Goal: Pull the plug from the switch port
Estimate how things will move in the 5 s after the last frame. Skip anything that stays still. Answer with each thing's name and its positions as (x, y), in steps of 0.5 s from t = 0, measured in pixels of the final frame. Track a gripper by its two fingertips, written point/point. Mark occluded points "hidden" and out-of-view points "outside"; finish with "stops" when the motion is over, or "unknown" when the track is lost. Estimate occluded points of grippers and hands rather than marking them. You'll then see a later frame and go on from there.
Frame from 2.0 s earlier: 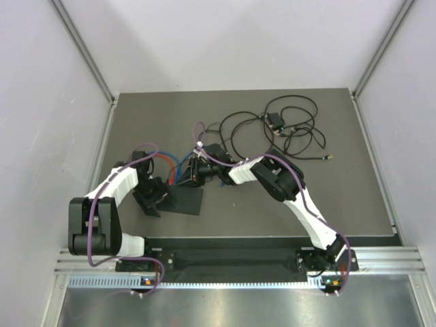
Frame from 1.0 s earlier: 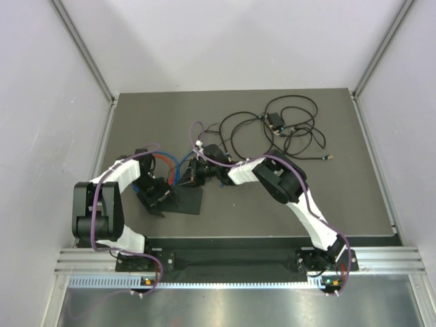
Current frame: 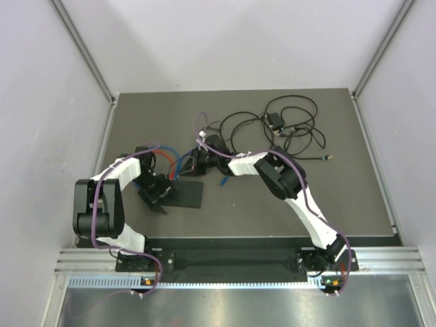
blue ethernet cable: (157, 162) (168, 145) (237, 97) (244, 104) stops
robot's left gripper: (166, 213)/(178, 201) (166, 212)/(178, 200) (163, 210)/(176, 199) (146, 186)/(160, 176) (148, 196)/(162, 186) (154, 192)/(166, 183) (159, 192)/(168, 185) (162, 193)/(170, 186) stops
robot's right gripper: (179, 173)/(179, 173) (191, 150)/(191, 150) (239, 120)/(242, 121) (220, 132)/(230, 132) (171, 162)/(176, 162) (173, 172)/(177, 173) (179, 181)/(182, 182) (179, 177)/(182, 179) (178, 177)/(180, 179) stops

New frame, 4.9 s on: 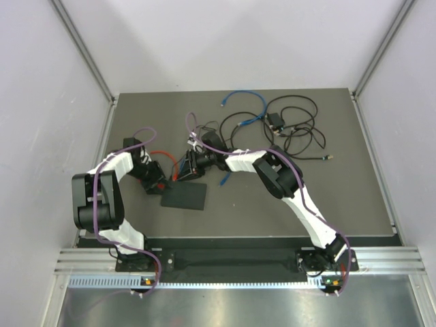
black network switch: (184, 196) (184, 195) (185, 194) (186, 193) (188, 192) (189, 193) (189, 193) (189, 193) (191, 199) (191, 203) (191, 203)
blue ethernet cable: (245, 106) (245, 106) (245, 106) (245, 106) (247, 106) (251, 104) (255, 104) stops
blue ethernet cable: (205, 162) (205, 162) (206, 162) (206, 160) (213, 151) (228, 133) (233, 134) stops
red ethernet cable: (158, 168) (158, 169) (156, 170) (155, 170) (155, 171) (157, 171) (157, 171) (157, 171) (164, 172) (168, 172) (168, 172)
black power adapter with thin cord: (249, 134) (249, 134) (249, 134) (249, 134) (254, 132) (263, 129) (268, 128) stops
long black ethernet cable: (279, 129) (279, 129) (279, 129) (279, 129) (283, 128) (292, 125) (297, 125) stops
robot's left gripper: (164, 192)/(171, 186) (164, 192)/(171, 186) (165, 192)/(171, 187) (166, 191)/(173, 186) (169, 191)/(176, 186) (169, 191)/(176, 186) (169, 190)/(176, 186) (165, 192)/(174, 187) (170, 192)/(177, 187) stops
robot's right gripper: (177, 180)/(179, 181) (177, 181)/(179, 182) (178, 181)/(178, 181) (179, 177)/(179, 177) (188, 159)/(188, 159) (231, 136)/(232, 136) (214, 147)/(221, 146) (179, 170)/(183, 170) (187, 184)/(190, 185) (188, 183)/(192, 184) (184, 183)/(187, 185)

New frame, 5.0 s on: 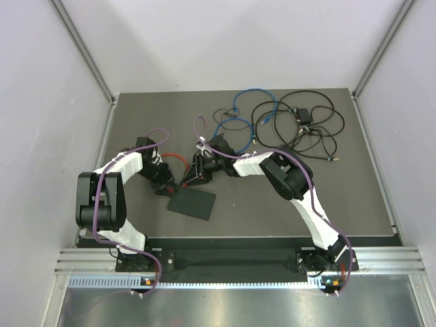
red ethernet cable: (168, 172) (168, 172) (166, 173) (164, 173) (163, 172) (181, 144) (190, 140) stops
robot's right gripper: (183, 183)/(186, 185) (183, 185)/(185, 186) (182, 185)/(184, 186) (184, 185)/(184, 185) (185, 179)/(185, 179) (199, 155)/(199, 155) (220, 149)/(227, 151) (184, 167)/(191, 168) (179, 177)/(183, 178) (176, 183)/(179, 184) (178, 184)/(178, 184)

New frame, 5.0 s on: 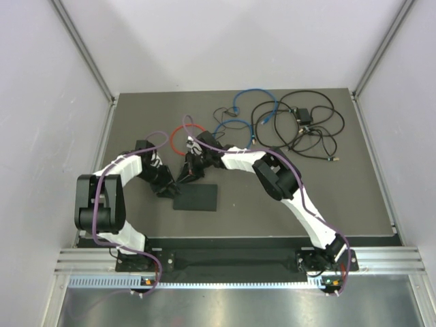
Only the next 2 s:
blue ethernet cable: (233, 136) (233, 136) (234, 136) (240, 135) (242, 134)
red ethernet cable: (190, 140) (193, 144) (193, 144) (208, 141) (204, 142)
robot's left gripper: (174, 196)/(180, 192) (176, 195)/(181, 192) (176, 195)/(182, 192) (173, 189)/(186, 182) (183, 168)/(197, 160)
robot's right gripper: (178, 184)/(178, 184) (178, 180)/(178, 180) (185, 149)/(185, 149) (218, 135)/(229, 139) (236, 140)/(256, 139)

